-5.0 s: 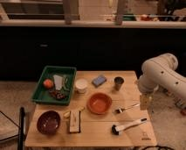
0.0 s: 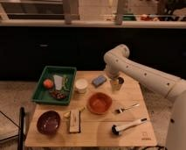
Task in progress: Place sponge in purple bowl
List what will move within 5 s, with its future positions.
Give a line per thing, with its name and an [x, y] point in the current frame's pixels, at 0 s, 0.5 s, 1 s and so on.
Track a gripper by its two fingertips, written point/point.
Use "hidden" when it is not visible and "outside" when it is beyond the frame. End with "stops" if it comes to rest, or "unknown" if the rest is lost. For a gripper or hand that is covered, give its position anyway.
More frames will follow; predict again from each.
robot's right gripper: [115, 91]/[107, 75] [112, 89]/[104, 74] [108, 88]/[100, 73] [107, 87]/[98, 73] [105, 87]/[97, 73] [104, 86]/[96, 73] [103, 87]/[95, 74] [102, 87]/[94, 74] [102, 88]/[94, 75] [102, 89]/[95, 76] [103, 89]/[96, 76]

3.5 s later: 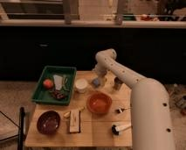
blue sponge: [99, 81] [99, 81] [99, 81] [99, 81] [99, 81] [99, 81] [97, 82] [95, 82] [93, 82] [92, 83] [90, 83]
robot's right gripper: [102, 87]/[94, 74] [102, 88]/[94, 75] [102, 89]/[95, 76] [103, 89]/[96, 76] [103, 89]/[96, 76] [101, 88]/[97, 80] [100, 84]/[100, 83] [100, 84]/[100, 83] [101, 79]/[101, 78] [102, 76]/[101, 75] [98, 78]/[98, 77]

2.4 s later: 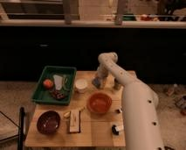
blue sponge: [99, 81] [97, 82] [95, 82] [94, 82] [92, 83] [90, 83] [88, 83] [86, 83] [85, 84] [82, 85] [80, 86]
robot's right gripper: [102, 88]/[97, 79] [100, 85]/[99, 83] [100, 84]/[100, 83] [101, 79]/[101, 79] [102, 77]/[101, 76] [99, 78]/[99, 77] [96, 80]/[95, 79] [91, 82]/[90, 81] [87, 85]/[86, 84] [83, 86]/[82, 85] [80, 87]/[79, 86]

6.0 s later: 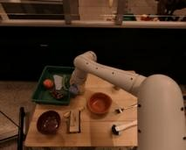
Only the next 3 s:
blue sponge: [76, 88] [75, 88] [72, 90] [70, 91] [67, 93] [65, 94] [63, 94]
white paper cup: [79, 87] [79, 88] [81, 88] [83, 86] stops
robot's right gripper: [76, 89]/[75, 88] [76, 89]/[75, 88] [73, 90]/[72, 90] [70, 92]/[69, 91] [68, 92]/[67, 92] [65, 94]/[64, 94] [62, 97]/[61, 96]

